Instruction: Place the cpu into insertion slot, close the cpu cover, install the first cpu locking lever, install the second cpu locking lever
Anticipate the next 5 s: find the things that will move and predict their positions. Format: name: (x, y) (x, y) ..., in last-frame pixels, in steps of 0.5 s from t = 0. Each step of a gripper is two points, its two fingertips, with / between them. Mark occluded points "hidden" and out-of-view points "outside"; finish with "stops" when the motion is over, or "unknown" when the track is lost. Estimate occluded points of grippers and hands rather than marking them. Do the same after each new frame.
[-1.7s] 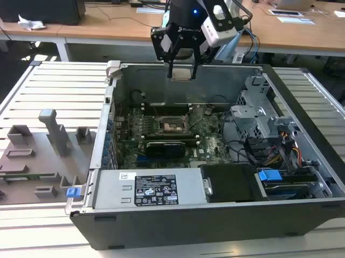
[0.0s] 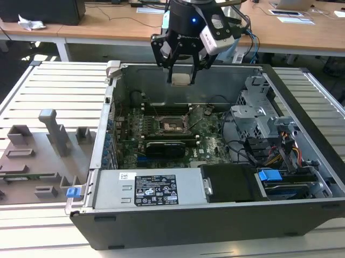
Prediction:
silver square CPU: (181, 80) (181, 81) (181, 82) (181, 83) (181, 84) (180, 85) (180, 86) (180, 87) (180, 88) stops
gripper: (190, 82)/(171, 81) (190, 83)/(171, 82) (190, 84)/(171, 83) (190, 85)/(170, 84) (189, 86)/(170, 85) (189, 87)/(170, 86) (189, 88)/(170, 87) (189, 89)/(170, 88) (189, 90)/(170, 89) stops

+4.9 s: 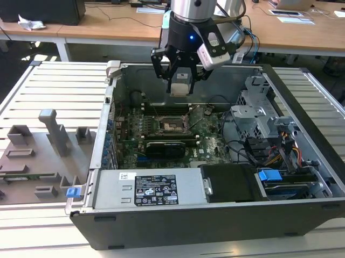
silver square CPU: (180, 90) (180, 91) (179, 92) (179, 95) (179, 97) (179, 98) (178, 100) (178, 101) (178, 102) stops
gripper: (189, 92)/(170, 91) (188, 93)/(170, 93) (188, 95)/(170, 94) (188, 98)/(170, 97) (188, 99)/(169, 99) (187, 101)/(169, 100) (187, 102)/(169, 102) (187, 103)/(169, 103) (187, 104)/(169, 103) stops

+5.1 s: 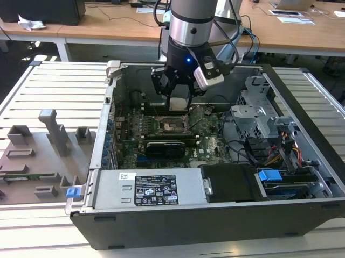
silver square CPU: (178, 104) (178, 106) (177, 108) (177, 109) (177, 110) stops
gripper: (187, 106)/(169, 106) (186, 108)/(169, 108) (186, 111)/(169, 110) (185, 112)/(168, 112) (184, 112)/(168, 112) (184, 113)/(168, 113) (185, 113)/(168, 113) stops

